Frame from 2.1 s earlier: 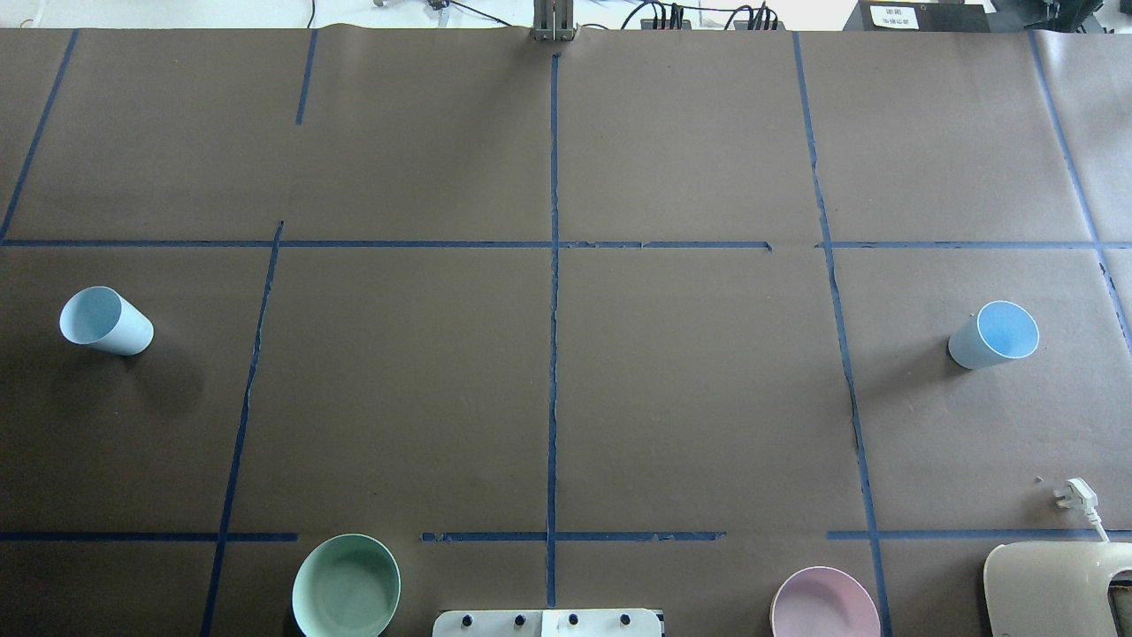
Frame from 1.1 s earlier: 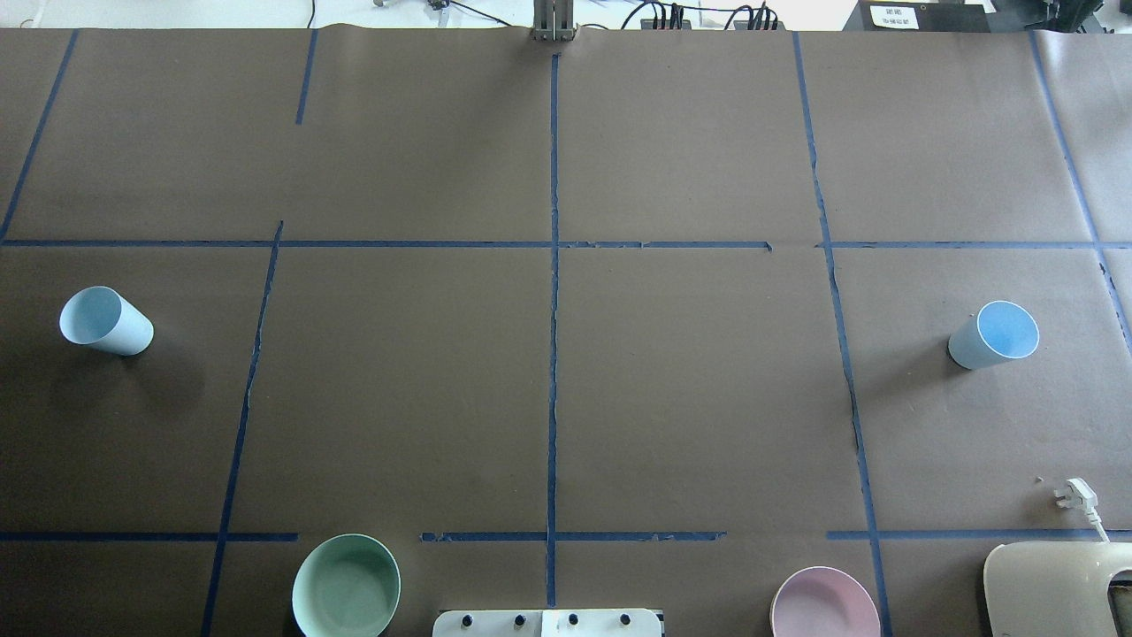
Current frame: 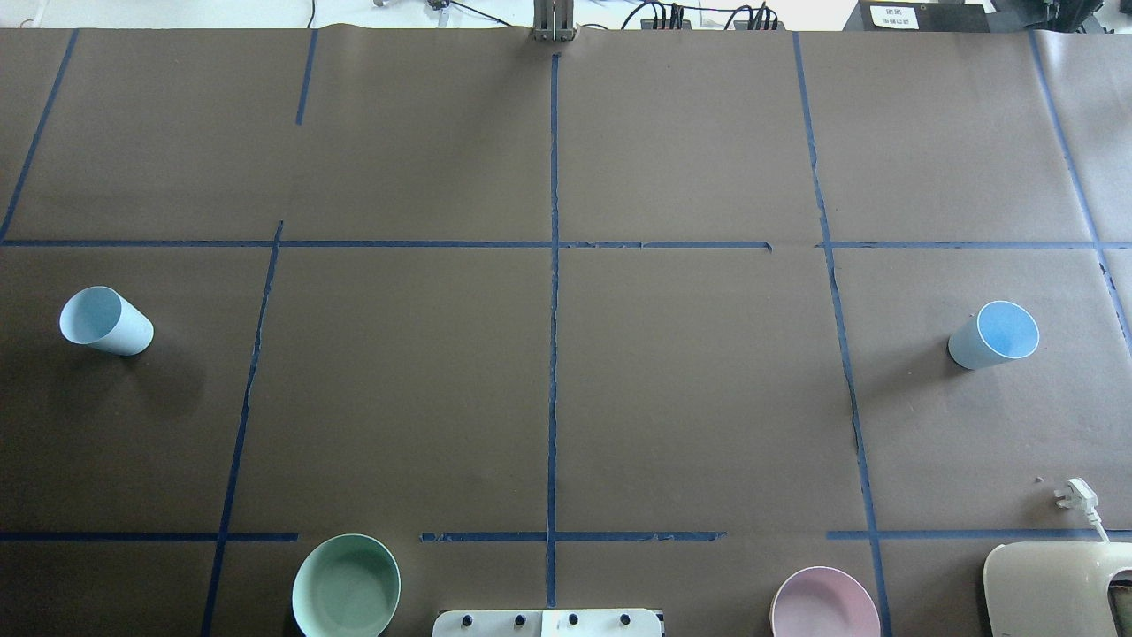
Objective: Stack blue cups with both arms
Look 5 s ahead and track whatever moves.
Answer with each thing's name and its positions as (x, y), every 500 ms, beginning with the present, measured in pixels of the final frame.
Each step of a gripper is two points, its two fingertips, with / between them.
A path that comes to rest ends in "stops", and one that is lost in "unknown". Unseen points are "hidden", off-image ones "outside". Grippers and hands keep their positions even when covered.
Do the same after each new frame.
pale blue cup: (108, 322) (108, 322) (108, 322) (108, 322) (108, 322) (108, 322) (122, 316) (151, 305) (292, 274) (476, 305) (522, 309)
robot's left gripper: outside outside outside/(17, 293) (14, 320)/(82, 314) (35, 322)/(100, 316) (52, 325)/(99, 320) (82, 327)/(85, 327) (115, 319)/(117, 319) (268, 284)/(270, 283) (452, 316)/(455, 315) (514, 308)/(517, 307)

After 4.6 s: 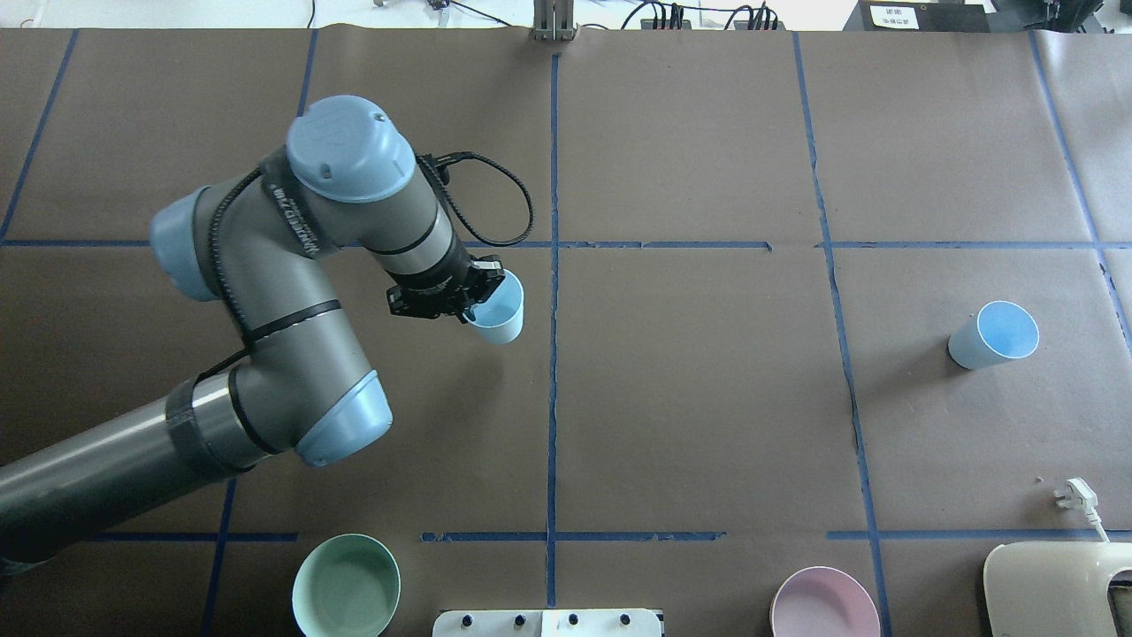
pale blue cup: (495, 308) (526, 309) (553, 310) stops
robot's left gripper: (463, 315)/(466, 314) (517, 308)/(519, 307) (525, 316)/(528, 315) (504, 317)/(551, 304) (457, 296)/(530, 274) (360, 288)/(440, 270) (240, 270)/(333, 259) (168, 247)/(267, 238) (144, 236)/(245, 225) (60, 223)/(164, 221) outside/(61, 235)
robot's right gripper: outside outside outside outside outside outside (1093, 275)/outside (1036, 313)/(1097, 318) (1015, 334)/(1077, 337) (1002, 343)/(1062, 346) (1009, 344)/(1029, 345)

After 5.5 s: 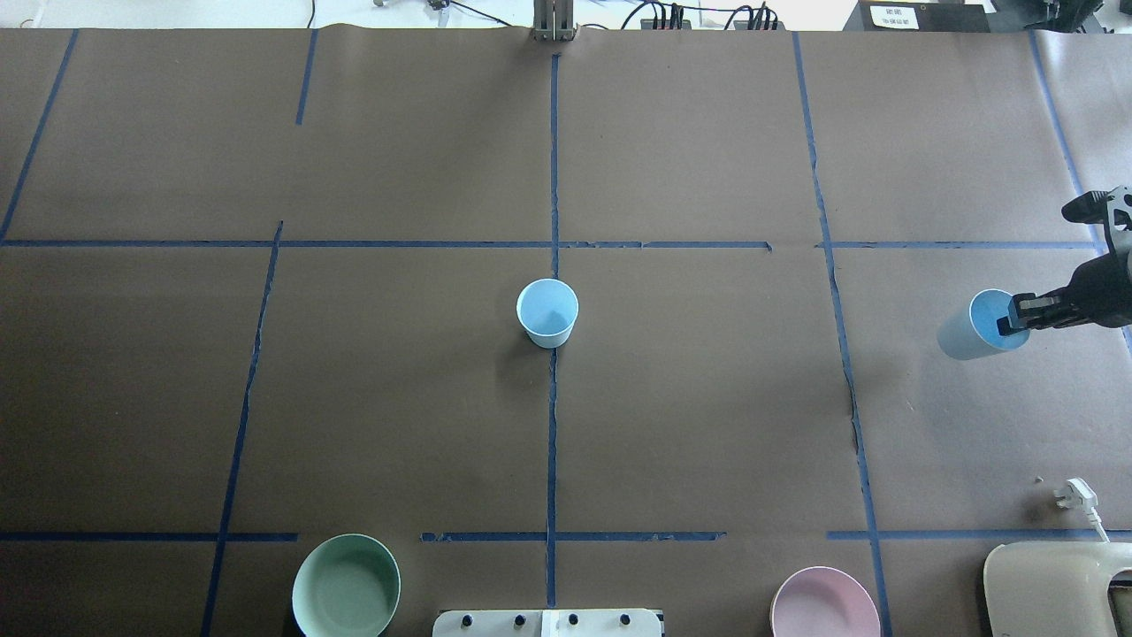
blue cup: (983, 326) (873, 284) (732, 267) (593, 286) (547, 293) (545, 293) (545, 300) stops
robot's right gripper: (998, 328)/(1000, 328) (924, 284)/(926, 284) (746, 265)/(749, 265) (604, 295)/(607, 295) (578, 294)/(580, 294) (575, 295)/(577, 295) (563, 292)/(575, 293) (535, 285)/(596, 289) (587, 244)/(664, 250) (777, 204)/(854, 197) (996, 179)/(1068, 165)

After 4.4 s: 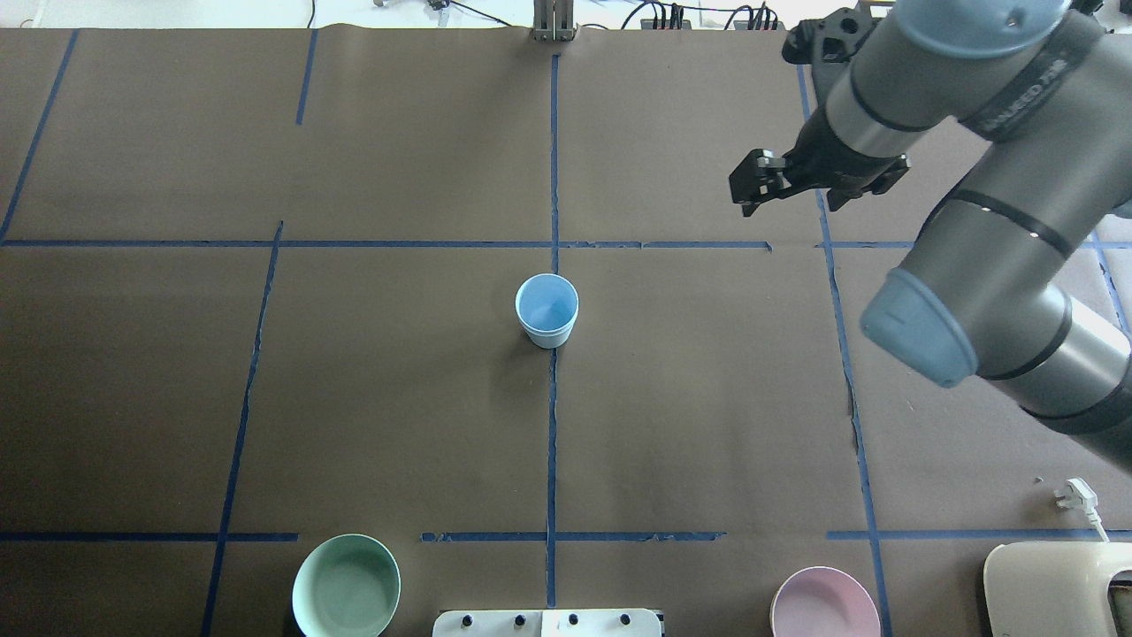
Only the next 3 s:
robot's right gripper: (742, 210)/(820, 205) (957, 180)/(1031, 166) outside outside outside outside outside

